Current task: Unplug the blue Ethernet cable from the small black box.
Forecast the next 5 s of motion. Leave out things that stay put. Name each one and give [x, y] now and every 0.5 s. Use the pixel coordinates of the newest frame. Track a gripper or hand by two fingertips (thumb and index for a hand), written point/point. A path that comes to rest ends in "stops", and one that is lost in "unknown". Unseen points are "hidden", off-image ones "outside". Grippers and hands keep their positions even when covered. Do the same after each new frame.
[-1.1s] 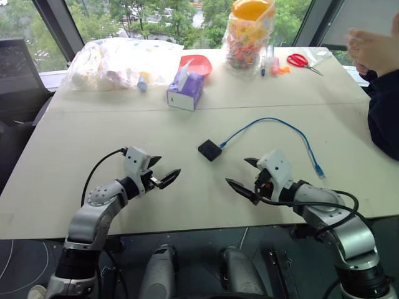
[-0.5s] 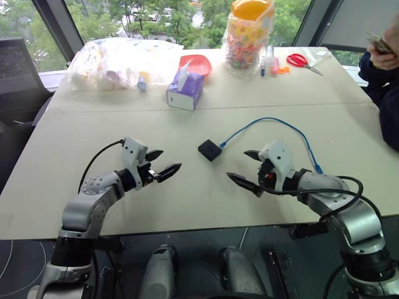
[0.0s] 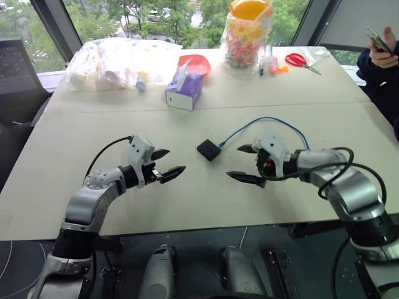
small black box: [209, 150] [209, 150] [201, 150] [190, 149] [181, 147] [175, 136] [178, 140] [176, 143] [179, 142] [180, 144] [181, 145]
blue Ethernet cable: [281, 126] [281, 126] [274, 130] [265, 133] [260, 136] [261, 136] [263, 136] [261, 140] stops
smartphone: [379, 41] [382, 41] [378, 39] [373, 38] [373, 36] [375, 37] [375, 38] [379, 40] [379, 40] [377, 48] [379, 49]
left gripper: [170, 151]/[186, 166] [167, 144]/[183, 161] [164, 143]/[181, 159] [163, 140]/[180, 156] [168, 136]/[185, 151] [177, 129]/[188, 143] [181, 137]/[186, 143] [180, 141]/[183, 148] [183, 140]/[186, 148] [184, 141]/[188, 149] [185, 143]/[188, 150]
right gripper: [236, 149]/[226, 173] [226, 134]/[229, 155] [215, 139]/[218, 153] [204, 144]/[205, 152] [196, 146]/[196, 149] [192, 135]/[193, 140] [195, 136]/[196, 141] [198, 123]/[195, 148] [196, 138]/[194, 150] [195, 143]/[193, 151] [194, 145]/[193, 151]
human hand: [388, 27]/[370, 47] [391, 27]/[373, 45] [386, 28]/[368, 44] [380, 30]/[363, 43] [379, 30]/[364, 41] [382, 34]/[364, 42] [382, 27]/[365, 43] [387, 34]/[370, 46] [386, 40]/[369, 47] [383, 38]/[362, 50] [385, 39]/[362, 51]

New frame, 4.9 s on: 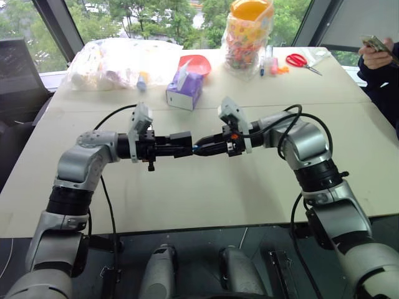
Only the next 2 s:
small black box: [181, 145] [181, 146] [172, 144] [177, 143] [200, 141]
blue Ethernet cable: [263, 141] [263, 141] [274, 137] [291, 133] [292, 136]
left gripper: [185, 143]/[188, 150] [185, 144]/[188, 151] [176, 142]/[179, 149] [180, 140]/[184, 147] [203, 138]/[207, 145]
right gripper: [195, 145]/[193, 151] [194, 146]/[193, 151] [207, 132]/[206, 136] [233, 111]/[228, 115] [254, 110]/[236, 115]
human hand: [385, 39]/[363, 51] [382, 38]/[360, 52] [374, 41]/[362, 51] stops

